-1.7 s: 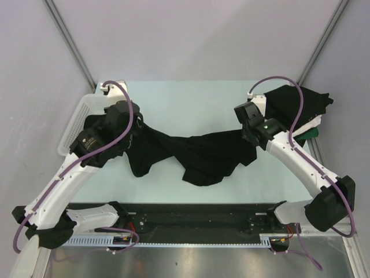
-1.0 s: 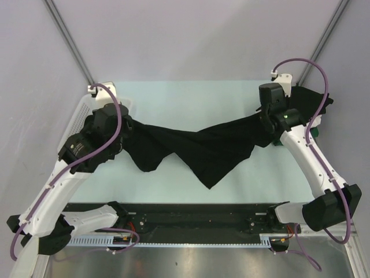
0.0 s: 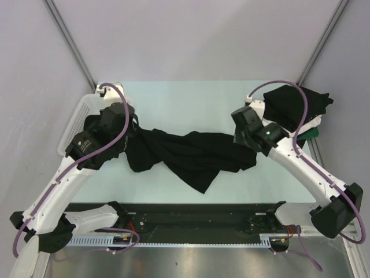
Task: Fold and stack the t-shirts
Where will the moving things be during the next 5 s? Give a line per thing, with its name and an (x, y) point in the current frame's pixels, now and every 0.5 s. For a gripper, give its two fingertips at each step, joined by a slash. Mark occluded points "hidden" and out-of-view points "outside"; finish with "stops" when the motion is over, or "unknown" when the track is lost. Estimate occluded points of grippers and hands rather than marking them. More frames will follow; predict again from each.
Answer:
black t-shirt with blue star: (187, 154) (187, 154) (187, 154) (187, 153) (187, 153) (187, 153) (187, 153) (187, 153) (187, 153) (186, 150) (189, 142)
robot's left gripper: (124, 117)/(124, 117) (124, 117)/(124, 117) (124, 117)/(124, 117) (124, 116)/(124, 116) (125, 116)/(125, 116) (124, 116)/(124, 116) (125, 116)/(125, 116) (125, 115)/(125, 115) (125, 115)/(125, 115) (125, 115)/(125, 115) (137, 107)/(137, 107)
robot's right gripper: (239, 136)/(248, 137) (218, 162)/(227, 162) (210, 173)/(219, 172) (205, 181)/(215, 180) (202, 186)/(212, 185) (200, 189)/(210, 188) (200, 189)/(209, 188) (199, 189)/(207, 188) (202, 189)/(202, 189) (211, 179)/(211, 179) (240, 130)/(240, 130)

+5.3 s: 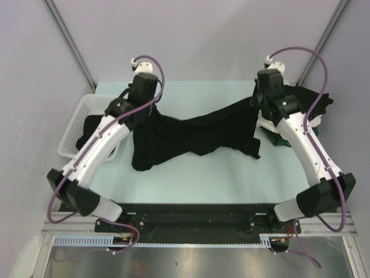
black t-shirt with blue star: (194, 133) (190, 113) (187, 93) (184, 73) (192, 97) (197, 82) (195, 95) (191, 123) (187, 151) (185, 159) (182, 162)
robot's left gripper: (144, 97)/(144, 97) (143, 63)/(143, 63) (136, 36)/(136, 36) (118, 3)/(118, 3) (158, 55)/(158, 55) (146, 41)/(146, 41) (89, 71)/(89, 71) (107, 155)/(107, 155) (116, 167)/(116, 167) (107, 153)/(112, 151) (121, 152)/(124, 151)
robot's right gripper: (258, 98)/(258, 98) (267, 63)/(267, 63) (272, 39)/(272, 39) (264, 14)/(264, 14) (251, 59)/(251, 59) (262, 37)/(262, 37) (292, 49)/(292, 49) (276, 133)/(276, 133) (264, 159)/(267, 160) (262, 158)/(267, 160) (257, 146)/(261, 148)

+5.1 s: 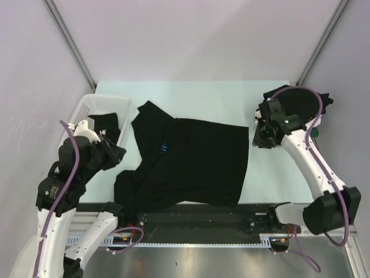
robot's left gripper: (122, 150)/(125, 149) (131, 136)/(134, 135) (129, 135)/(132, 134) (128, 134)/(131, 134) (129, 134)/(132, 133) (131, 133)/(134, 132) (131, 131)/(134, 131) stops
robot's right gripper: (255, 144)/(259, 146) (247, 135)/(251, 135) (245, 132)/(249, 132) (245, 133)/(248, 132) (245, 133)/(248, 132) (246, 131)/(246, 131) (244, 121)/(244, 121) (246, 121)/(249, 121) (249, 125)/(252, 124) (247, 126)/(250, 126) (247, 129)/(250, 128)

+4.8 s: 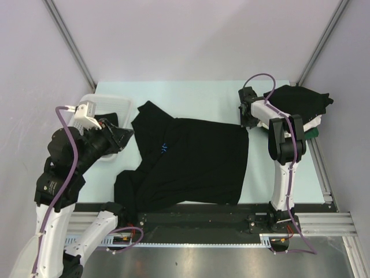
robot's right gripper: (246, 128)/(250, 128) (247, 125)/(250, 124) (246, 126)/(250, 126) (247, 129)/(250, 129) (246, 130)/(248, 129) (246, 129)/(246, 129) (246, 129)/(248, 128) (245, 127)/(247, 127) (237, 121)/(239, 121) (234, 121)/(237, 121) (240, 127)/(242, 126)

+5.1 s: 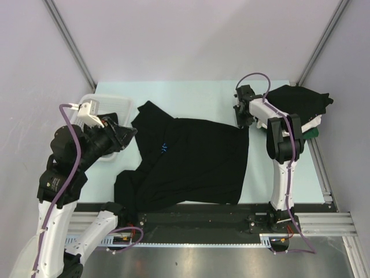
black t-shirt with blue star: (182, 162) (182, 162) (182, 162) (182, 162) (182, 161) (182, 157) (188, 153) (192, 150) (196, 147) stops
robot's left gripper: (132, 128)/(136, 128) (132, 130)/(136, 130) (131, 130)/(135, 130) (131, 132)/(134, 132) (131, 132)/(135, 132) (130, 134)/(134, 133) (130, 136)/(134, 136) (136, 138)/(140, 138) (138, 137)/(142, 137) (144, 136)/(148, 136) (159, 144)/(163, 143)
robot's right gripper: (241, 128)/(244, 127) (244, 131)/(247, 130) (243, 132)/(246, 131) (243, 132)/(243, 132) (242, 129)/(242, 129) (239, 116)/(239, 116) (248, 106)/(248, 106) (251, 102)/(251, 102) (256, 94)/(256, 94) (255, 93)/(259, 93) (240, 78)/(246, 78)

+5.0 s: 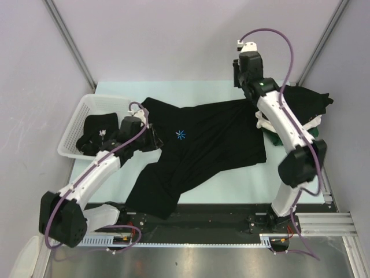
robot's left gripper: (158, 144)/(162, 143) (166, 143)/(171, 143) (168, 138)/(172, 138) (166, 141)/(170, 140) (175, 142)/(179, 142) (176, 144)/(176, 144) (156, 140)/(156, 140) (136, 158)/(136, 158) (128, 167)/(131, 167) (134, 138)/(143, 137) (144, 107)/(159, 106)
robot's right gripper: (239, 78)/(245, 78) (247, 95)/(253, 95) (247, 98)/(254, 97) (246, 100)/(253, 99) (245, 100)/(252, 100) (244, 103)/(251, 102) (233, 105)/(240, 104) (231, 106)/(237, 105) (231, 109)/(238, 108) (238, 106)/(246, 105) (238, 97)/(256, 96)

